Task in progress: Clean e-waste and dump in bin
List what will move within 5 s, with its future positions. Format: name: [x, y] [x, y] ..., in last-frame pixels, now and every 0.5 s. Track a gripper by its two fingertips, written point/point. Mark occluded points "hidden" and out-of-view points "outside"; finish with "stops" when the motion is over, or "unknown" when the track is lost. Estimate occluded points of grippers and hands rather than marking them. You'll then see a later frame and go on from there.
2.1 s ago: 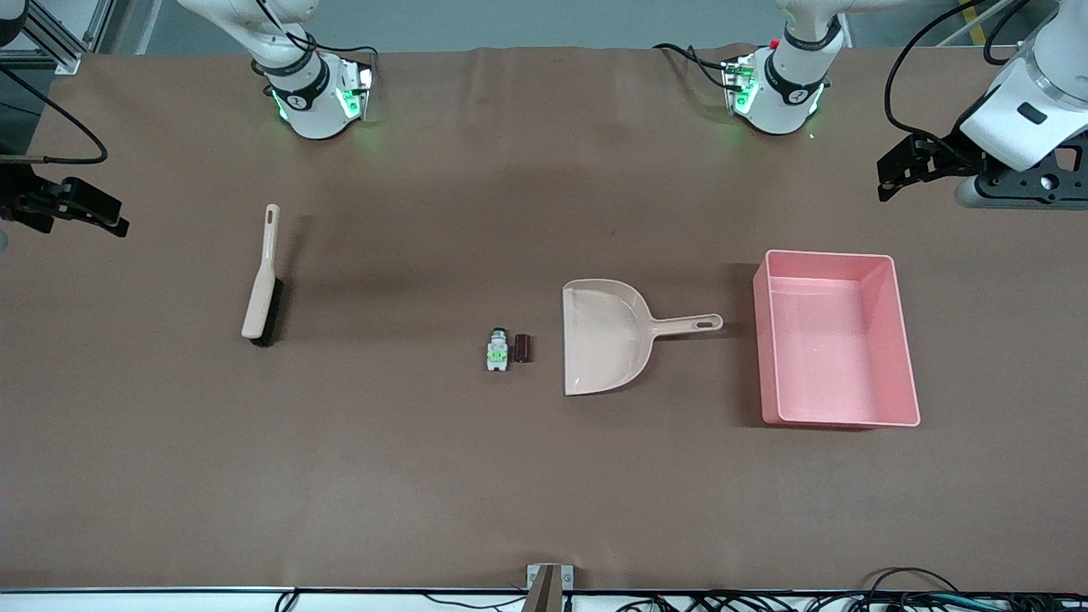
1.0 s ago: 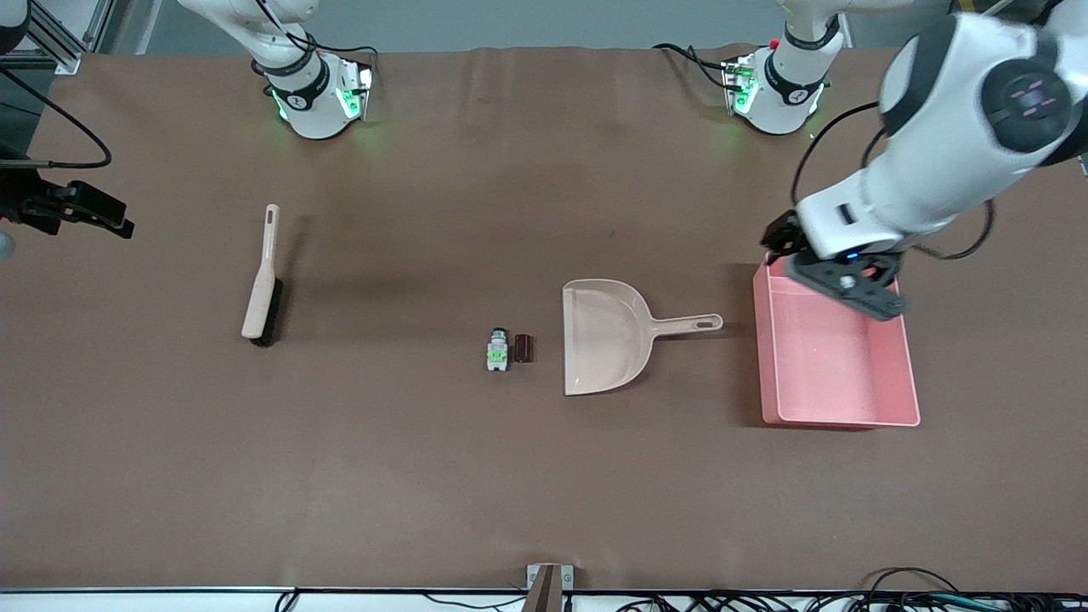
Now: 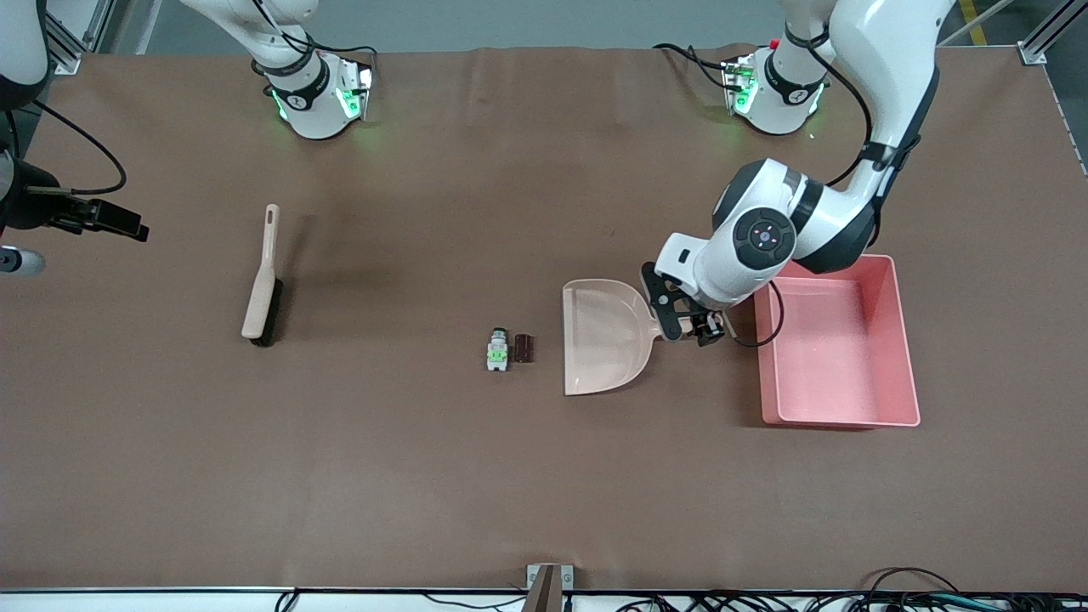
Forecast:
beige hand brush: [265, 284] [265, 284] [265, 284] [265, 284] [265, 284] [266, 284] [268, 283] [270, 282] [277, 284] [326, 289] [393, 301]
robot's left gripper: [675, 289]/[692, 332] [663, 302]/[671, 342] [659, 310]/[665, 344] [657, 325]/[660, 339] [660, 336]/[660, 341] [660, 333]/[662, 344] [659, 331]/[662, 345] [659, 330]/[661, 347] [658, 328]/[662, 347] [656, 330]/[658, 346] [650, 334]/[652, 349]
robot's right gripper: [85, 229]/[144, 235] [136, 260]/[193, 262] [180, 268]/[227, 267] [224, 257]/[265, 254] [247, 254]/[273, 252] [249, 255]/[271, 253] [255, 255]/[278, 253] [265, 255]/[278, 254] [268, 256]/[280, 256] [323, 257]/[334, 258] [392, 271]/[403, 271]

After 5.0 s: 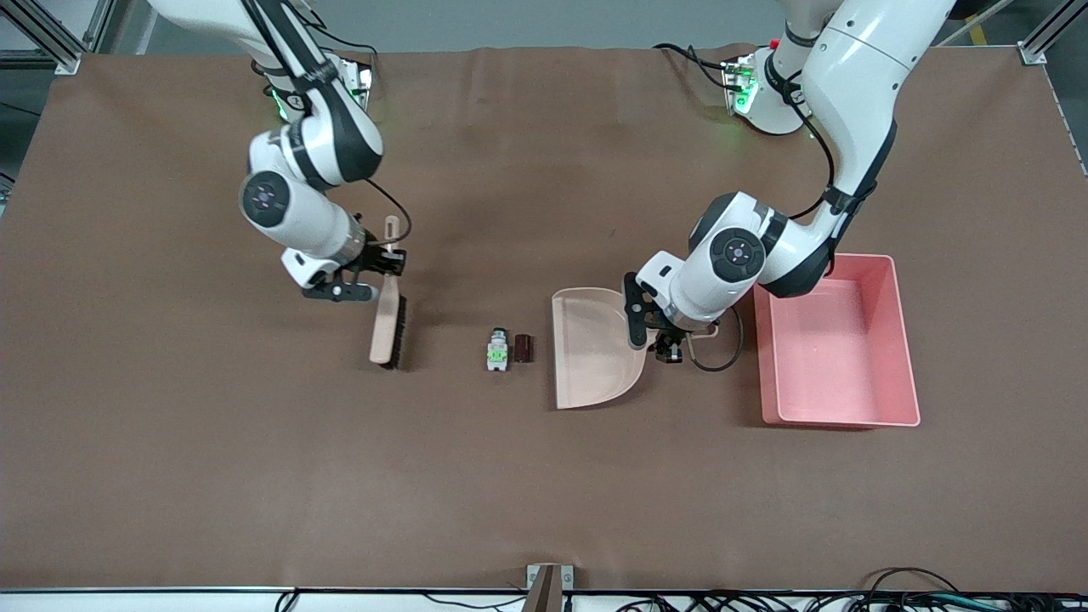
beige hand brush: [389, 301] [427, 301] [457, 303] [485, 301] [512, 298] [535, 296] [462, 302] [389, 307] [295, 329] [245, 338] [244, 325]
beige dustpan: [610, 345] [607, 350] [597, 345] [587, 342] [579, 340] [576, 342] [575, 353] [573, 364] [642, 380] [779, 385] [859, 375]
white and green electronic part: [496, 350] [496, 350] [496, 350] [506, 350] [520, 351] [544, 354] [542, 368] [541, 381] [608, 399] [746, 406] [824, 394]
dark cylindrical capacitor: [522, 348] [522, 348] [522, 348] [528, 348] [545, 348] [591, 351] [576, 361] [561, 371] [652, 387] [764, 389] [864, 379]
robot's left gripper: [651, 334]/[653, 349] [645, 339]/[647, 355] [636, 336]/[636, 351] [622, 332]/[622, 347] [618, 331]/[619, 346] [616, 332]/[617, 347] [619, 343]/[620, 358] [614, 353]/[616, 369] [687, 366]/[691, 384] [834, 365]/[841, 384] [917, 356]/[924, 375]
robot's right gripper: [386, 270]/[397, 270] [427, 270]/[438, 271] [457, 273]/[469, 275] [486, 271]/[497, 272] [513, 270]/[525, 271] [541, 263]/[553, 265] [510, 265]/[522, 268] [400, 271]/[413, 274] [296, 294]/[310, 297] [246, 302]/[259, 304] [249, 292]/[260, 294]

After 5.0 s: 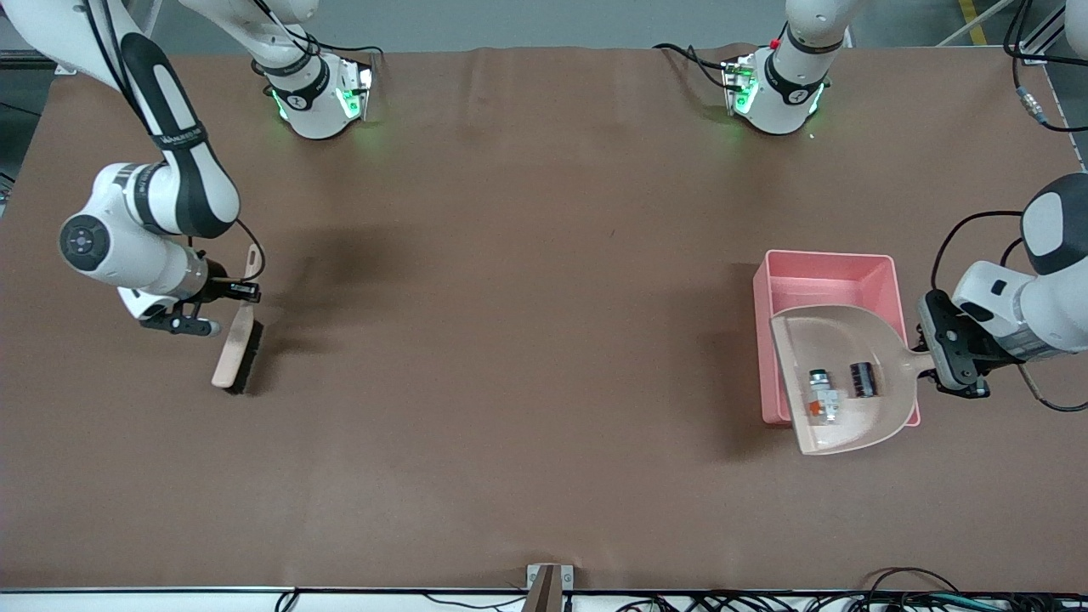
beige hand brush: [243, 326] [257, 315] stops
beige dustpan: [855, 376] [893, 368] [943, 350] [930, 345] [915, 348] [901, 355] [817, 362] [713, 361] [642, 352] [620, 344] [602, 339]
white and green electronic part: [821, 394] [854, 390] [899, 371] [846, 374] [814, 381] [793, 390] hidden [785, 393] stops
dark cylindrical capacitor: [864, 379] [872, 374] [918, 355] [873, 359] [846, 378] [829, 404] hidden [823, 413] stops
robot's left gripper: [912, 356]/[919, 376] [950, 350]/[957, 370] [1006, 334]/[1012, 354] [990, 335]/[993, 354] [980, 330]/[982, 349] [990, 334]/[995, 354] [874, 343]/[881, 362] [762, 352]/[764, 370] [688, 348]/[689, 365] [659, 335]/[660, 351] [640, 331]/[641, 346]
robot's right gripper: [245, 295]/[257, 297] [259, 284]/[270, 285] [253, 286]/[270, 288] [231, 293]/[272, 298] [203, 300]/[248, 306] [152, 253]/[205, 259] [156, 275]/[208, 281] [65, 234]/[127, 245] [36, 214]/[102, 225] [52, 212]/[118, 222] [54, 212]/[120, 222]

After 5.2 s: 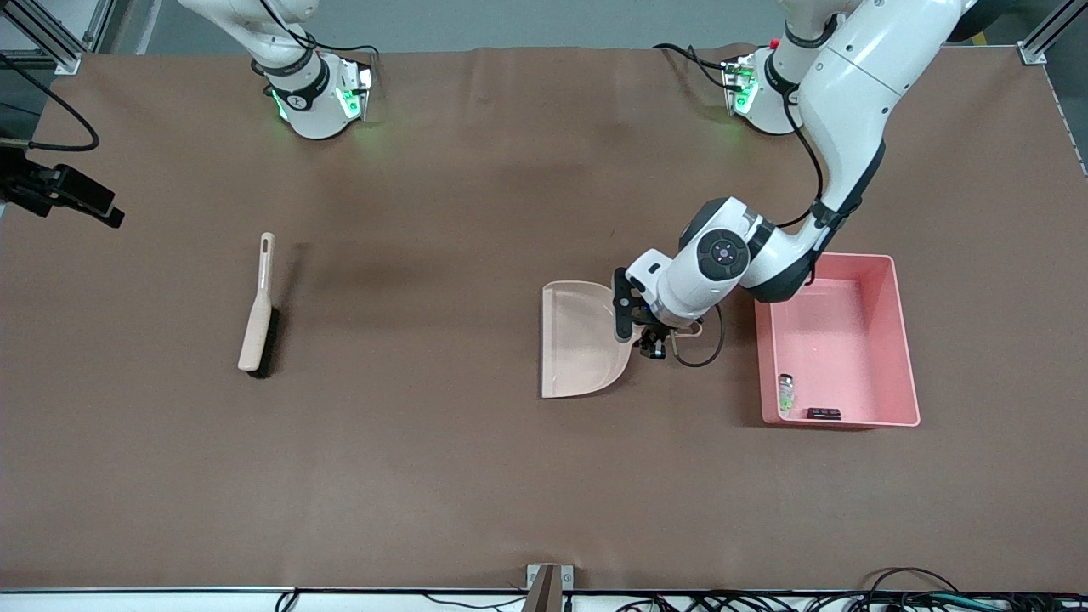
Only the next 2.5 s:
robot's left gripper: [637, 330]/[638, 345] [635, 329]/[636, 346] [655, 315]/[674, 360] [757, 295]/[810, 332] [874, 252]/[946, 271] [890, 216]/[962, 222]
robot's right gripper: [53, 211]/[119, 221] [42, 196]/[107, 209] [94, 226]/[152, 238] [103, 231]/[160, 242] [82, 231]/[142, 242] [78, 230]/[138, 241]

